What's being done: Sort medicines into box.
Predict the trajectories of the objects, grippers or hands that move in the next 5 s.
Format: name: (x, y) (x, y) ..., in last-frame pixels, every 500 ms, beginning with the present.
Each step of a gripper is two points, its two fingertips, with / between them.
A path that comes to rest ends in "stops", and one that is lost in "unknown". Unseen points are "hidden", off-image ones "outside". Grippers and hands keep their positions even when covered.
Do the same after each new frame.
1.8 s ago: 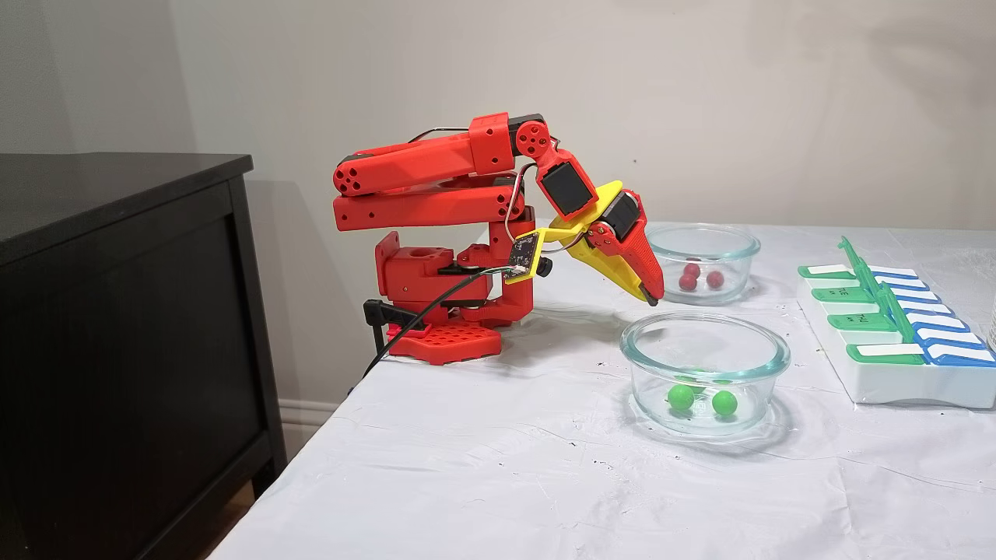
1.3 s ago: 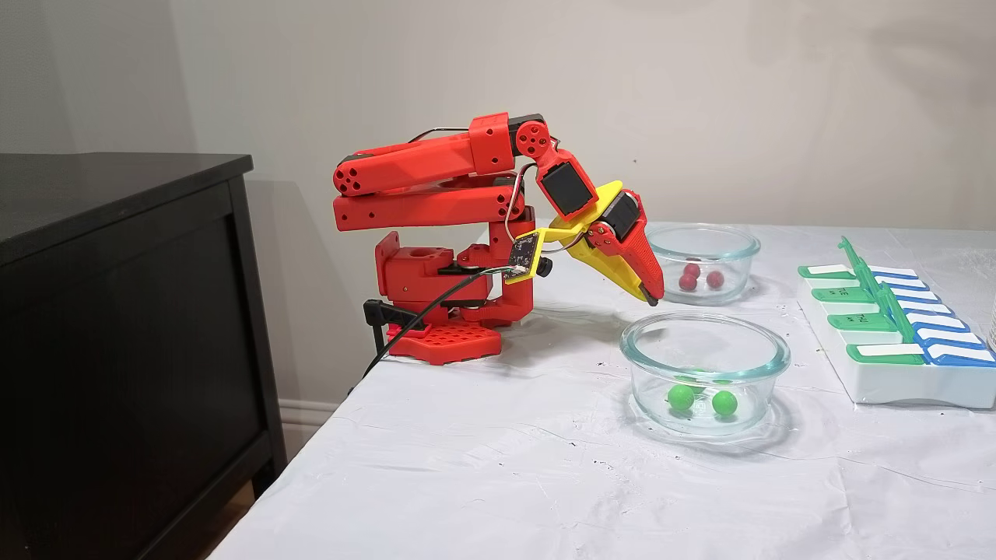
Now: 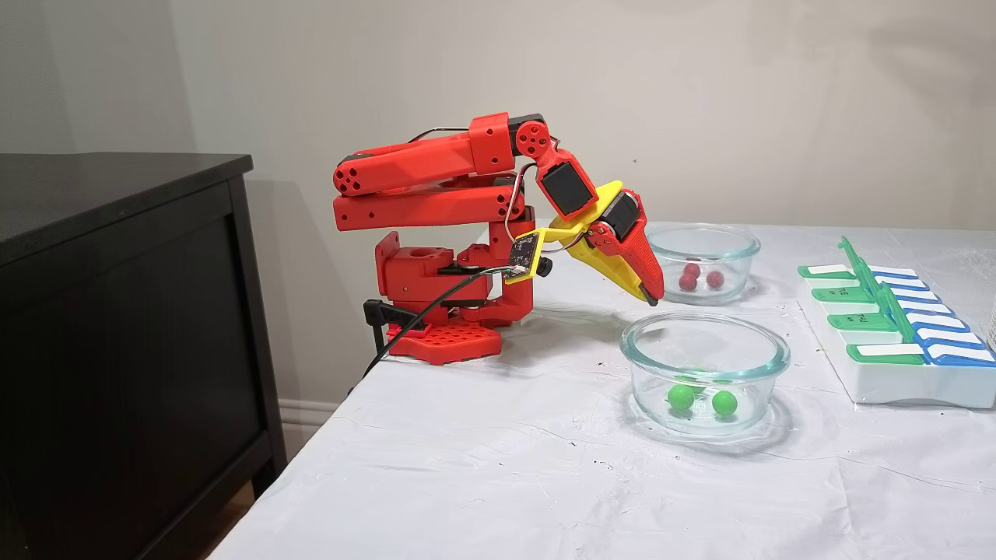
robot gripper: (649, 302)/(660, 297) (649, 302)/(660, 297) (649, 302)/(660, 297) (632, 307)/(642, 306) (641, 243)/(650, 240) (649, 150)/(658, 143) (647, 128)/(657, 122) (662, 164)/(674, 158) (681, 206)/(695, 201) (678, 227)/(698, 221) (675, 248)/(701, 240)

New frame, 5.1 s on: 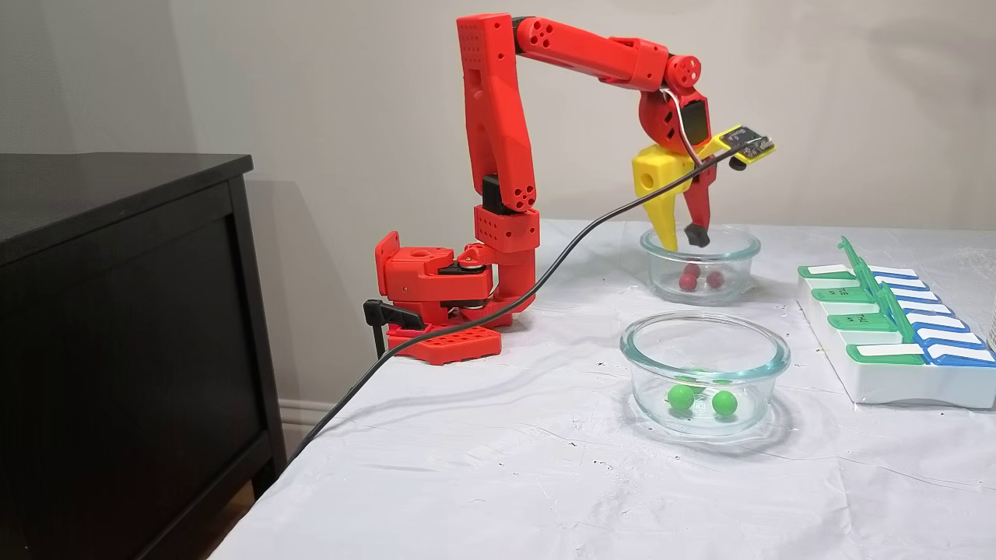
red ball: (693, 271) (693, 271) (693, 271) (692, 271) (690, 271) (705, 238) (759, 232) (810, 264) (818, 266) (826, 273) hidden
robot gripper: (674, 252)/(702, 244) (671, 262)/(702, 252) (670, 273)/(703, 260) (675, 282)/(705, 270) (675, 282)/(697, 276) (694, 249)/(713, 242) (749, 243)/(772, 235) (799, 275)/(826, 267) (808, 278)/(833, 269) (818, 284)/(844, 274) (809, 277)/(831, 268)

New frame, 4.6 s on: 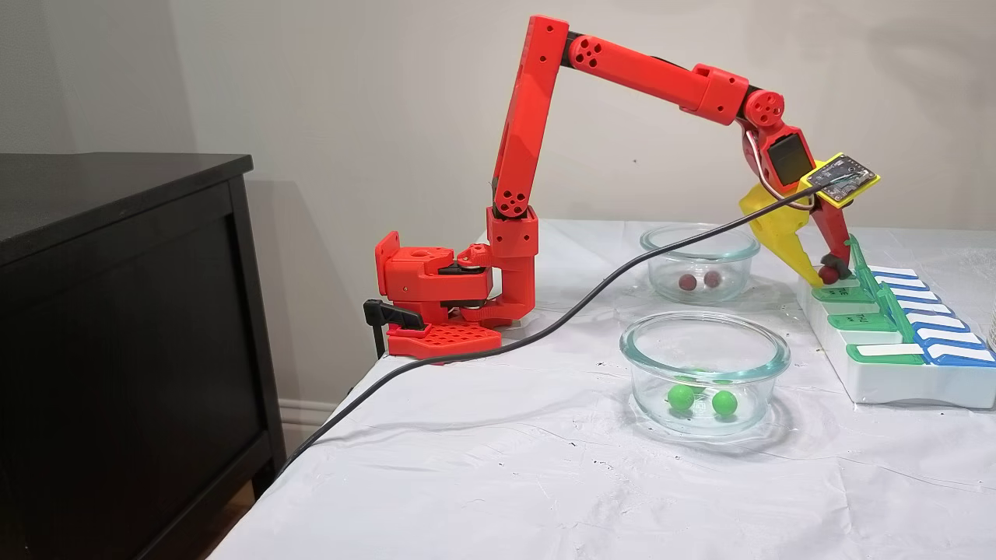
robot gripper: (820, 286)/(847, 275) (806, 274)/(827, 266) (792, 262)/(807, 257) (702, 236)/(713, 233) (673, 240)/(682, 236) (686, 261)/(693, 255) (698, 274)/(706, 263) (699, 284)/(708, 271) (704, 290)/(713, 276) (707, 291)/(717, 279) (710, 291)/(719, 281)

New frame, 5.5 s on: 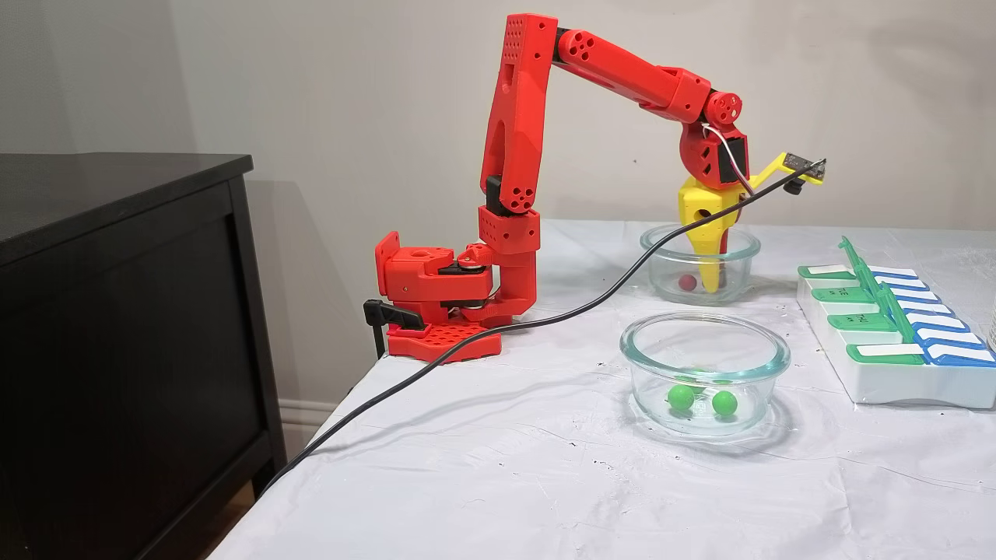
red ball: (714, 280) (739, 233) (791, 207) (822, 265) hidden hidden hidden hidden hidden hidden hidden
robot gripper: (713, 291)/(722, 283) (735, 246)/(752, 236) (783, 219)/(808, 212) (813, 279)/(840, 270) (828, 306)/(862, 292) (833, 310)/(878, 289) (777, 236)/(793, 227) (711, 241)/(728, 235) (683, 269)/(701, 259) (682, 280)/(698, 271) (683, 285)/(698, 280)

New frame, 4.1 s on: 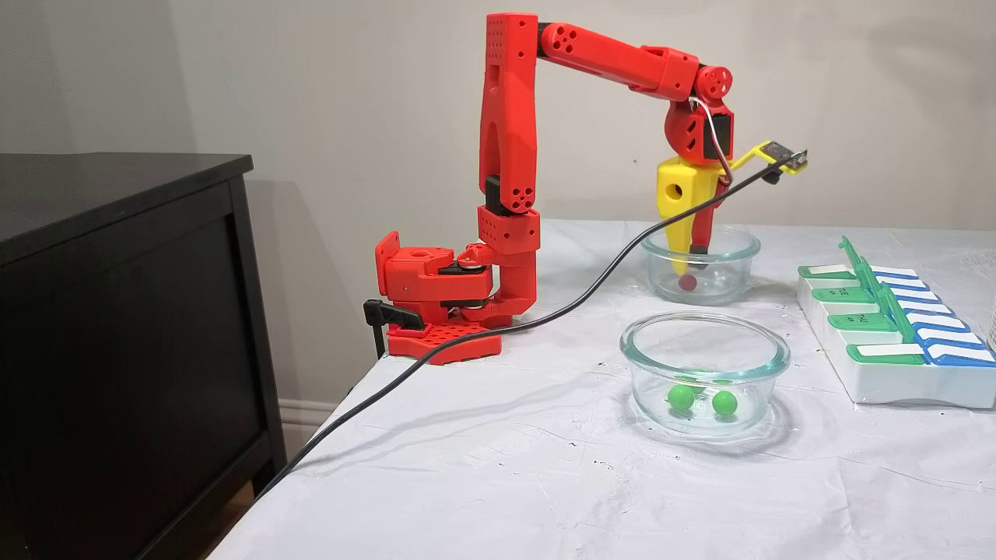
red ball: (688, 282) (688, 281) (689, 280) (716, 257) (781, 201) (820, 244) (842, 306) (871, 331) hidden hidden hidden
robot gripper: (680, 275)/(697, 264) (682, 281)/(698, 273) (684, 286)/(698, 281) (710, 268)/(727, 263) (773, 215)/(797, 205) (812, 258)/(837, 250) (833, 324)/(861, 314) (862, 345)/(893, 339) (859, 344)/(910, 325) (834, 294)/(848, 286) (737, 303)/(751, 300)

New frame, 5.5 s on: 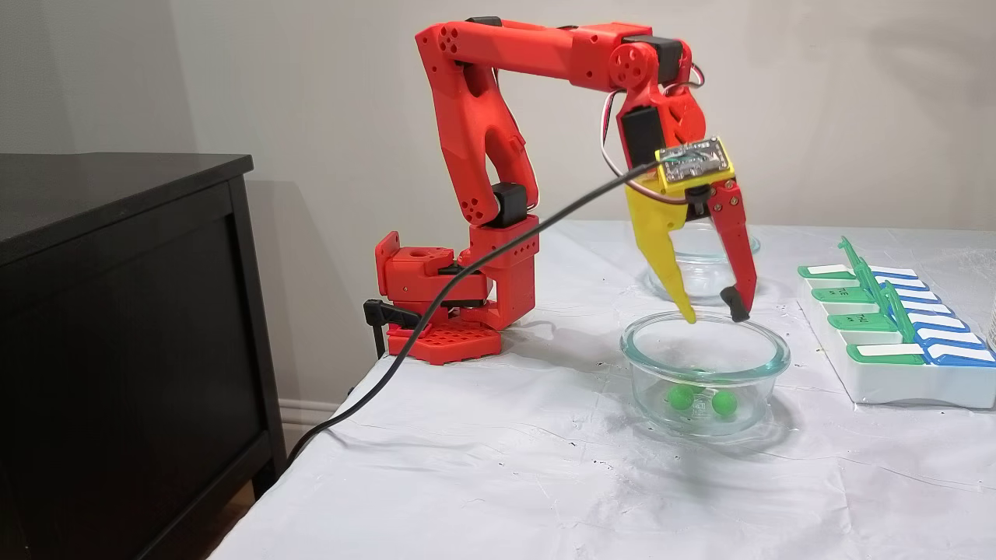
green ball: (691, 381) (691, 381) (691, 381) (691, 381) (691, 381) (691, 381) (689, 381) (695, 355) (734, 294) (799, 237) (800, 264)
robot gripper: (693, 322)/(741, 320) (669, 339)/(722, 336) (665, 364)/(721, 364) (670, 370)/(730, 370) (672, 375)/(727, 376) (669, 381)/(719, 383) (667, 386)/(707, 386) (679, 364)/(711, 362) (722, 308)/(751, 300) (791, 255)/(815, 237) (792, 278)/(819, 263)

